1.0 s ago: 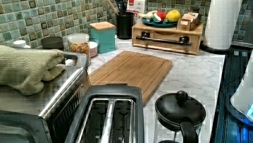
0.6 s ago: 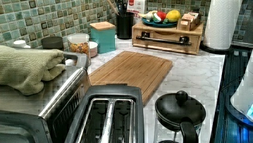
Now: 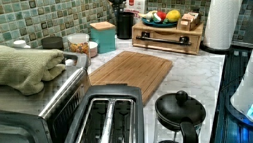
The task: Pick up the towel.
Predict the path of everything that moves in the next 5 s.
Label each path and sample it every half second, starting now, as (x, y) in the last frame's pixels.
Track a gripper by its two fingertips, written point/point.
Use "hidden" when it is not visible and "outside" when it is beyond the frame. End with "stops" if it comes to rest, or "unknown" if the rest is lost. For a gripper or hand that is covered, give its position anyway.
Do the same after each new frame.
green folded towel: (30, 68) (30, 68) (30, 68) (30, 68) (30, 68) (30, 68) (30, 69) (28, 70) (27, 72) (26, 74) (32, 61)
black robot gripper: (116, 16)/(119, 16) (102, 19)/(105, 19) (80, 11)/(85, 11) (62, 15)/(73, 19) (43, 20)/(62, 27) (28, 23)/(53, 34) (24, 32)/(48, 39) (15, 48)/(40, 50) (6, 65)/(31, 60) (9, 68)/(20, 65) (22, 52)/(29, 50)

